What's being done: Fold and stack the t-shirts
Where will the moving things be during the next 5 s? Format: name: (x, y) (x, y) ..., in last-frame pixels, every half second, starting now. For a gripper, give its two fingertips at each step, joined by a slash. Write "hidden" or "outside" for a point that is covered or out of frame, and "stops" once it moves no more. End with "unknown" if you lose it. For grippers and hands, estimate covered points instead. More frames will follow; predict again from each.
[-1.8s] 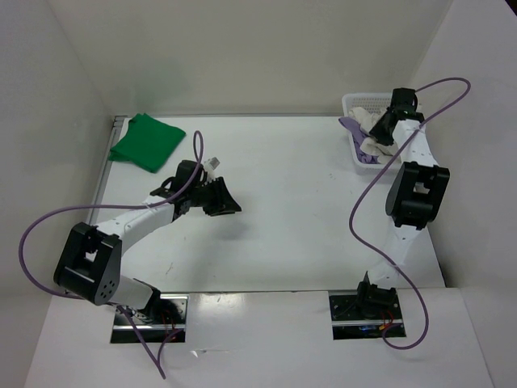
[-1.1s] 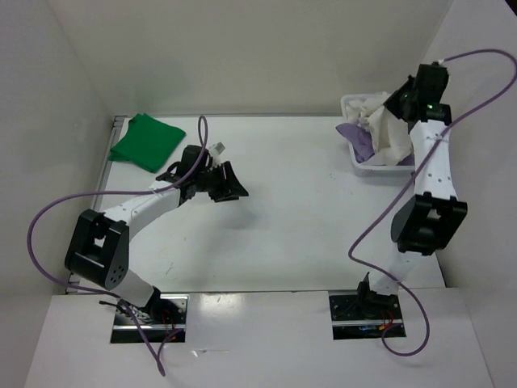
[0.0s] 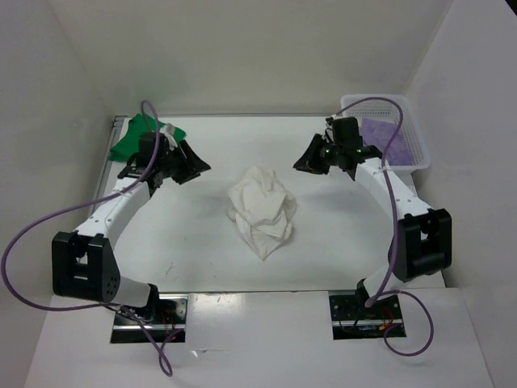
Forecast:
white t-shirt: (263, 210) (262, 210) (263, 210) (265, 209) (271, 192) (272, 166) (264, 200) (267, 211) (272, 212) (257, 141) (244, 98)
robot's left gripper: (201, 174)/(211, 168) (223, 211)/(233, 207) (243, 240)/(256, 237) (250, 238)/(253, 238) (209, 169)/(209, 169) (197, 172)/(197, 172) (206, 218)/(221, 209) (222, 235)/(229, 233) (234, 242)/(238, 242) (210, 142)/(210, 142) (144, 65)/(144, 65)
robot's right gripper: (294, 167)/(296, 168) (274, 208)/(284, 211) (274, 200)/(274, 200) (275, 193)/(275, 193) (286, 134)/(286, 134) (272, 91)/(272, 91) (264, 98)/(264, 98) (301, 140)/(301, 140) (301, 136)/(301, 136) (298, 95)/(298, 95) (317, 30)/(317, 30)

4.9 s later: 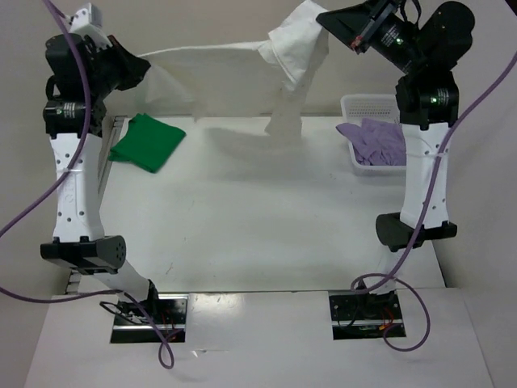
white t-shirt: (242, 74) (244, 150) (236, 178) stops
robot's left gripper: (150, 63)/(150, 63) (174, 174)/(180, 173) (175, 213)/(195, 202) (182, 197)/(182, 197) (172, 240)/(178, 230) (172, 221)/(176, 215) (206, 207)/(211, 203) (206, 212)/(210, 208) stops
robot's right gripper: (317, 16)/(317, 16) (305, 186)/(305, 186) (308, 207)/(317, 212) (312, 205)/(313, 205) (308, 202)/(308, 202) (292, 212)/(298, 213) (281, 233)/(292, 235) (287, 232)/(287, 232) (287, 219)/(290, 220) (281, 228)/(289, 229) (290, 227)/(290, 228)

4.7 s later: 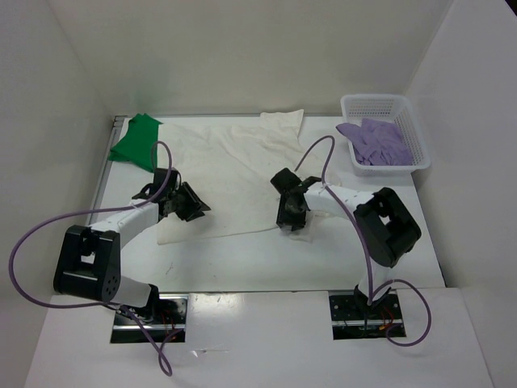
white t-shirt: (236, 178) (236, 178) (240, 179) (243, 180) (243, 181) (243, 181) (245, 180) (247, 176) (243, 176) (242, 176) (238, 167)
robot's left gripper: (204, 213)/(209, 208) (204, 214)/(209, 209) (190, 215)/(194, 210) (171, 209)/(174, 204) (159, 216)/(161, 214) (161, 252)/(164, 241) (161, 238)/(161, 238) (138, 175)/(138, 175) (149, 181)/(149, 181) (159, 183)/(159, 183) (146, 169)/(146, 169)
robot's right gripper: (282, 226)/(292, 228) (289, 228)/(289, 228) (329, 203)/(329, 203) (336, 230)/(337, 232) (328, 218)/(328, 218) (317, 211)/(317, 211) (316, 212)/(317, 212) (316, 215)/(320, 218) (285, 247)/(293, 251) (299, 243)/(302, 245) (311, 205)/(311, 205)

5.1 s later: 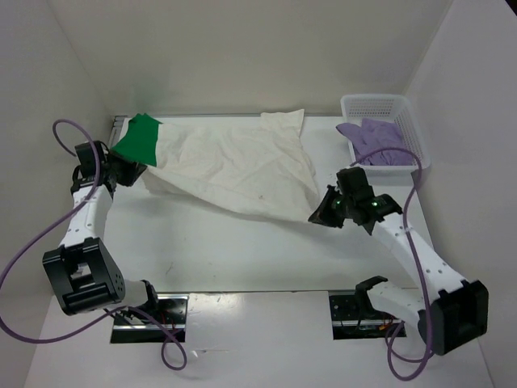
white t-shirt: (237, 164) (236, 171) (238, 174) (240, 176) (240, 176) (240, 176) (246, 164) (249, 129) (254, 134) (251, 163) (253, 151)
robot's left gripper: (145, 166)/(145, 166) (141, 157)/(141, 157) (141, 163)/(141, 163) (160, 178)/(160, 178) (162, 179)/(162, 179) (164, 181)/(164, 181) (168, 179)/(168, 179) (122, 74)/(122, 74) (125, 84)/(125, 84) (159, 87)/(159, 87) (124, 67)/(124, 67)
robot's right gripper: (310, 219)/(310, 219) (296, 221)/(296, 221) (303, 222)/(303, 222) (307, 205)/(317, 213) (305, 245)/(312, 251) (303, 248)/(306, 251) (307, 213)/(307, 213) (369, 56)/(369, 56) (354, 38)/(354, 38) (330, 69)/(330, 69) (363, 33)/(363, 33)

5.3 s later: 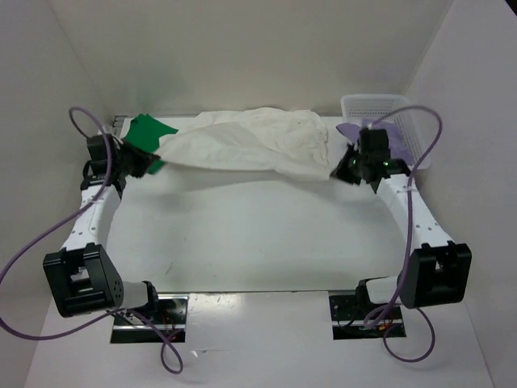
white t-shirt: (254, 144) (255, 170) (257, 177) (257, 177) (257, 177) (257, 177) (257, 175) (257, 172) (256, 169) stops
robot's left gripper: (157, 155)/(157, 155) (165, 215)/(165, 214) (162, 217)/(164, 214) (158, 232)/(161, 224) (159, 236)/(162, 228) (158, 227)/(158, 227) (151, 206)/(151, 206) (157, 190)/(157, 190) (158, 184)/(158, 184) (160, 176)/(160, 176) (152, 179)/(154, 175)
robot's right gripper: (332, 173)/(332, 173) (333, 223)/(333, 223) (337, 232)/(337, 232) (335, 227)/(335, 227) (334, 225)/(334, 225) (334, 225)/(334, 225) (341, 224)/(341, 224) (333, 177)/(333, 177) (333, 153)/(333, 153) (333, 154)/(333, 154) (335, 148)/(335, 148)

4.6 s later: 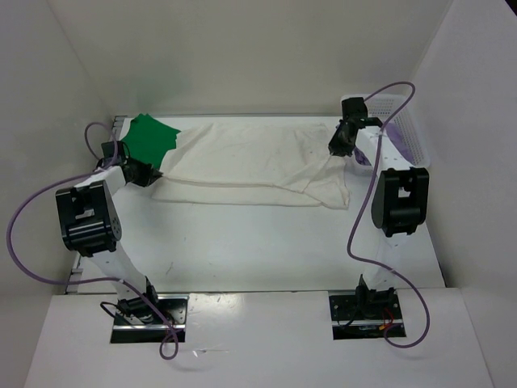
white t-shirt: (255, 165) (255, 165) (255, 165) (255, 165) (255, 165) (255, 165) (257, 173) (262, 194) (262, 197) stops
robot's left gripper: (160, 174)/(161, 174) (153, 184)/(154, 180) (158, 204)/(160, 196) (160, 196)/(160, 196) (160, 196)/(160, 196) (162, 196)/(162, 196) (158, 199)/(158, 199) (159, 222)/(160, 219) (155, 221)/(160, 211) (196, 208)/(198, 206) (214, 229)/(216, 227)
robot's right gripper: (333, 153)/(333, 153) (335, 155)/(335, 155) (338, 199)/(346, 205) (339, 202)/(346, 208) (342, 203)/(348, 208) (346, 203)/(346, 203) (361, 209)/(361, 209) (369, 220)/(369, 220) (360, 210)/(367, 218) (314, 215)/(320, 220) (314, 224)/(319, 228)

